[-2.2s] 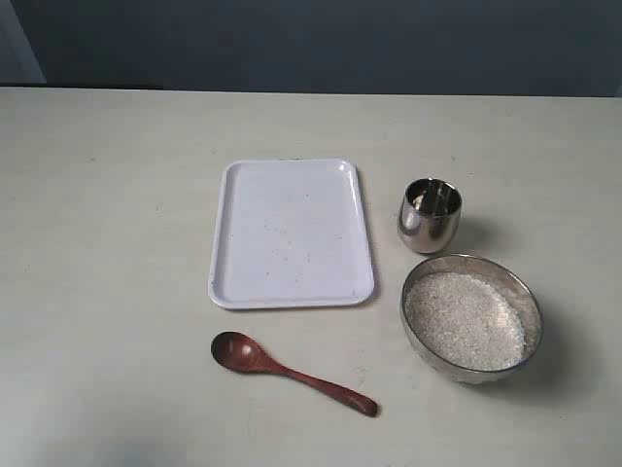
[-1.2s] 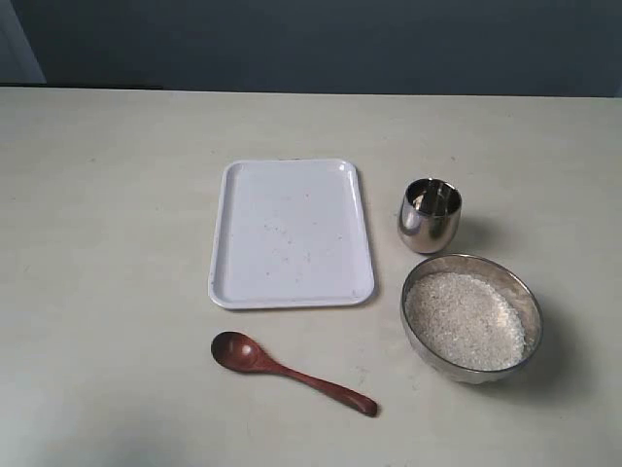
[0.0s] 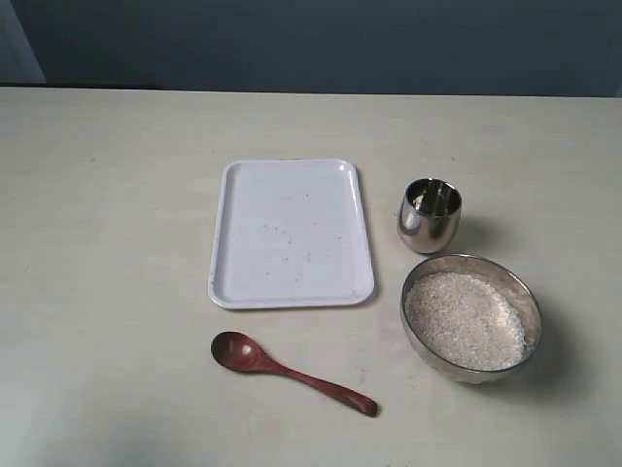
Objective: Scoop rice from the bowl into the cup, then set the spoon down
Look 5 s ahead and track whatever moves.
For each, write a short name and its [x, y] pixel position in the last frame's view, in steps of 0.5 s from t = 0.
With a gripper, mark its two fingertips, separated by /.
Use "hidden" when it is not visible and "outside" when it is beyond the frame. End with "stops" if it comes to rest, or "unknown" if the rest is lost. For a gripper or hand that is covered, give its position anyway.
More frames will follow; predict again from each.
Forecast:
dark red wooden spoon: [294, 375] [294, 375] [294, 375] [294, 375] [294, 375] [294, 375] [294, 375] [294, 375] [294, 375] [296, 376] [310, 358]
robot's right gripper: outside outside outside outside outside [365, 269]/[381, 245] [332, 370]/[344, 335] [316, 413]/[328, 377] [314, 416]/[327, 380] [321, 427]/[334, 392] [338, 428]/[343, 412]

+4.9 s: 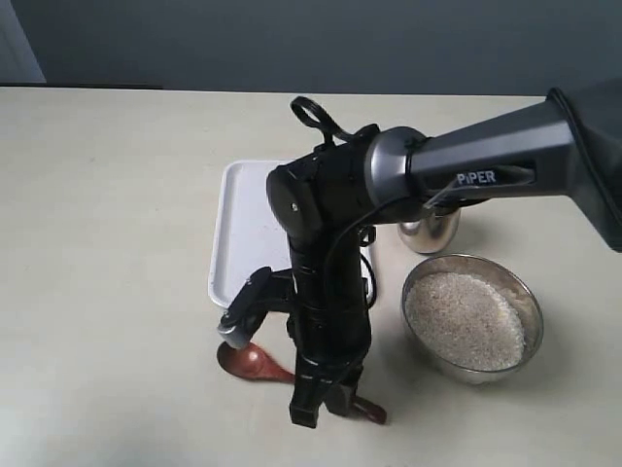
dark red wooden spoon: [301, 382] [347, 263] [426, 168] [490, 184] [569, 271] hidden hidden hidden hidden hidden hidden
robot's right gripper: [334, 424]/[339, 408] [385, 295]/[389, 278] [444, 184]/[449, 165] [577, 225]/[579, 204] outside [605, 253]/[595, 236] [594, 257]/[583, 240] [591, 288]/[580, 271] [596, 305]/[585, 287] [585, 300]/[575, 281] [606, 302]/[598, 283]

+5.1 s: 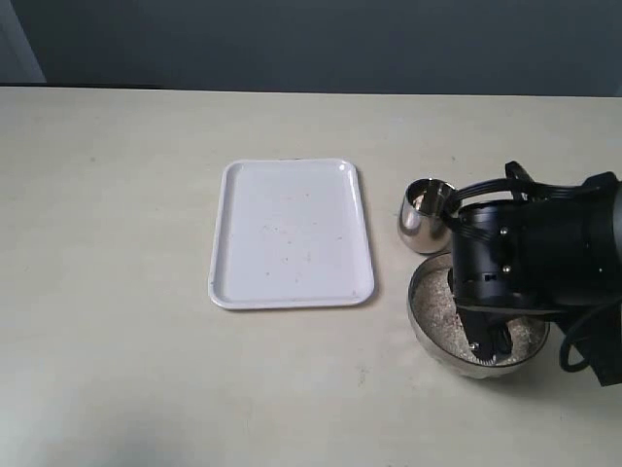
dark red wooden spoon: hidden hidden hidden [530, 309] [529, 295] [528, 281] [529, 262] [530, 225] [515, 187] [504, 172] [508, 169]
robot's right gripper: [606, 302]/[598, 283] [599, 305]/[592, 286] [589, 316]/[584, 297] [592, 334]/[589, 315] [593, 329]/[590, 310] [587, 307]/[587, 289] [595, 305]/[596, 288] [576, 242]/[578, 225] [557, 225]/[560, 211] [548, 197]/[550, 183] [548, 195]/[549, 181]

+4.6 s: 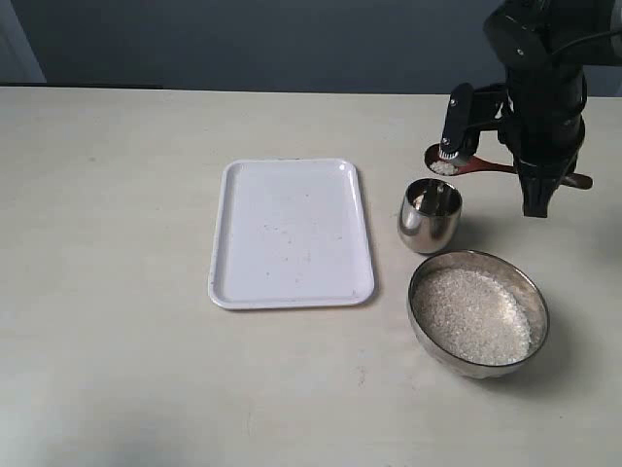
dark red wooden spoon: [508, 167] [508, 169] [509, 164] [510, 163] [509, 162] [504, 160] [505, 156] [505, 158] [510, 164] [524, 165] [517, 177]
robot's right gripper: [549, 194]/[551, 180] [549, 196]/[551, 182] [545, 194]/[547, 179] [547, 187]/[549, 171] [547, 185]/[549, 169] [542, 180]/[545, 164] [544, 177]/[547, 160] [545, 177]/[547, 160] [545, 177]/[548, 160] [584, 190]/[586, 172] [565, 198]/[568, 181]

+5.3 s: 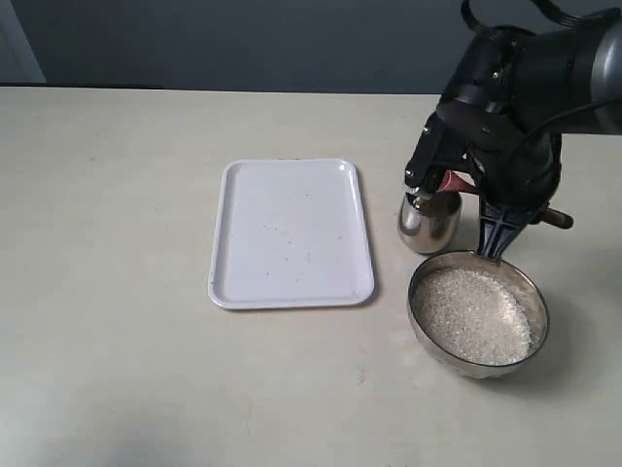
dark red wooden spoon: [492, 197] [350, 138] [304, 178] [295, 216] [296, 225] stops
robot's right gripper: [529, 225]/[535, 209] [374, 178]/[385, 168] [323, 214]/[333, 205] [311, 249]/[320, 242] [311, 253]/[322, 245] [313, 240]/[336, 222] [340, 109]/[341, 108] [435, 199]/[436, 198] [466, 262]/[467, 262] outside outside

